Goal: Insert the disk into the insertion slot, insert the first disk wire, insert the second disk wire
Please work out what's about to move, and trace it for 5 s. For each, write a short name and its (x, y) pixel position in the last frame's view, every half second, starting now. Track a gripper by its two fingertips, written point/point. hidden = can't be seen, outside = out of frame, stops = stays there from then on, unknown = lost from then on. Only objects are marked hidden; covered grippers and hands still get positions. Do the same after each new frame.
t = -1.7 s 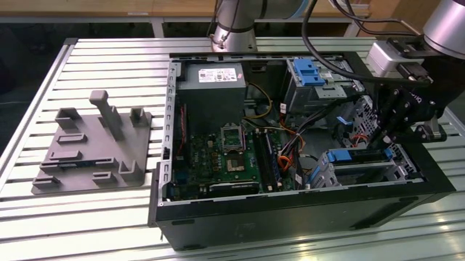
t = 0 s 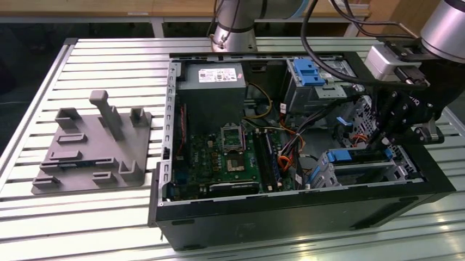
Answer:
gripper: (373, 145)/(375, 148) (373, 146)/(375, 150) (373, 147)/(375, 150) (372, 148)/(374, 151) (371, 148)/(374, 152) (371, 149)/(373, 153) (372, 144)/(377, 153) (377, 134)/(386, 147) (384, 126)/(394, 139) stops

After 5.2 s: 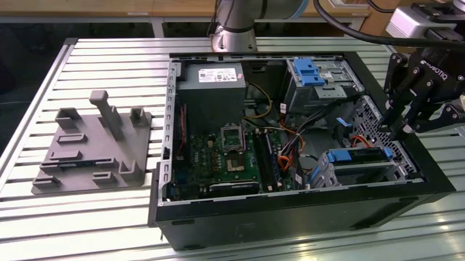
gripper: (385, 125)/(395, 138) (385, 125)/(395, 138) (385, 125)/(395, 138) (386, 125)/(396, 138) (383, 120)/(392, 132) (376, 112)/(385, 124) (372, 113)/(381, 124) (371, 113)/(379, 124) (360, 116)/(368, 127) (352, 115)/(360, 125) (348, 115)/(356, 125)

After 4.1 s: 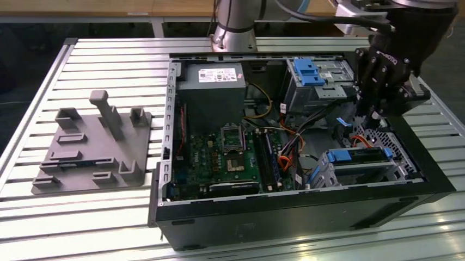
gripper: (358, 117)/(366, 127) (350, 114)/(358, 124) (348, 116)/(356, 125) (346, 117)/(355, 126) (343, 116)/(352, 125) (344, 120)/(353, 128) (343, 123)/(352, 131) (343, 126)/(353, 134) stops

